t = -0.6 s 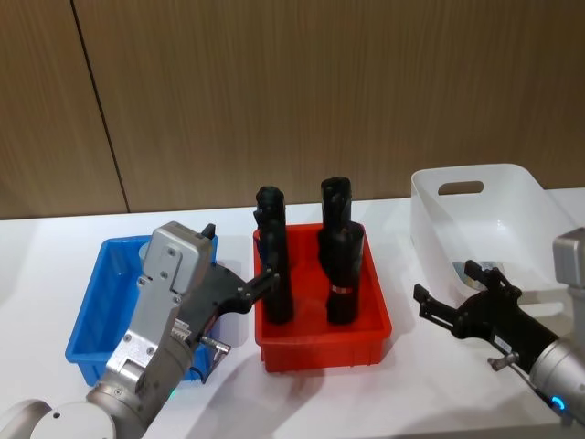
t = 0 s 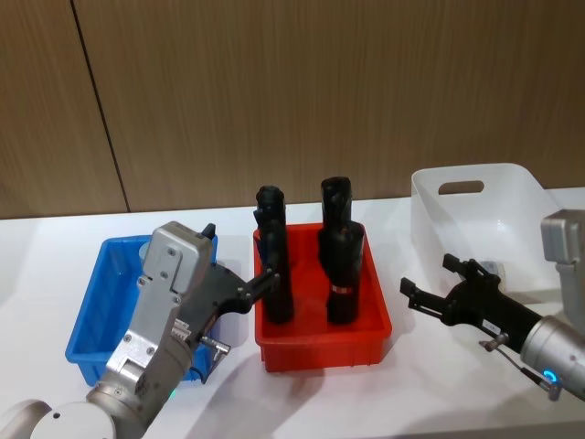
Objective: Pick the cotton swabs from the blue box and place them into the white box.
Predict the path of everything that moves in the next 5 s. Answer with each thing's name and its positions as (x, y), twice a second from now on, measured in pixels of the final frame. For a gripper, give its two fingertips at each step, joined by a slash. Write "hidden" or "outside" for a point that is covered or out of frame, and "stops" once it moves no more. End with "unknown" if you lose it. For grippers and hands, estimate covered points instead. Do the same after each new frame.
black wrapped bottle with red band: (343, 273) (343, 273) (343, 273) (343, 273) (343, 273) (343, 273) (343, 271) (343, 264) (348, 237) (374, 187) (423, 151)
robot's right gripper: (403, 281)/(445, 256) (377, 275)/(415, 249) (351, 270)/(387, 243) (339, 266)/(373, 240) (333, 263)/(367, 237) (329, 261)/(363, 236) (329, 257)/(358, 236) (333, 251)/(351, 238) (337, 226)/(355, 213) (366, 166)/(386, 153) (415, 128)/(439, 116)

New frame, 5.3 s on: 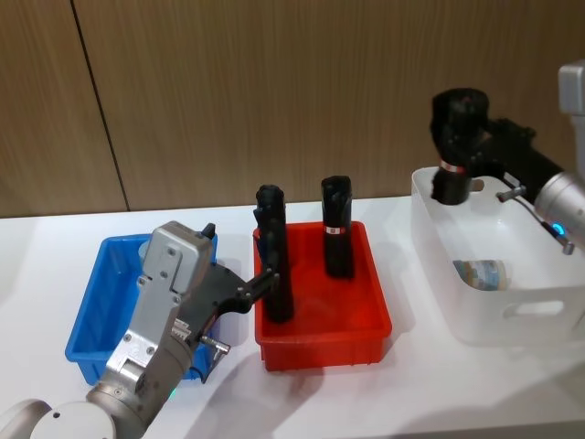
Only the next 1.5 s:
black wrapped bottle with red band: (456, 145) (468, 178) (480, 212) (492, 246)
robot's right gripper: (447, 126)/(473, 115) (492, 147)/(518, 138) (500, 163)/(545, 149) (503, 165)/(553, 150)

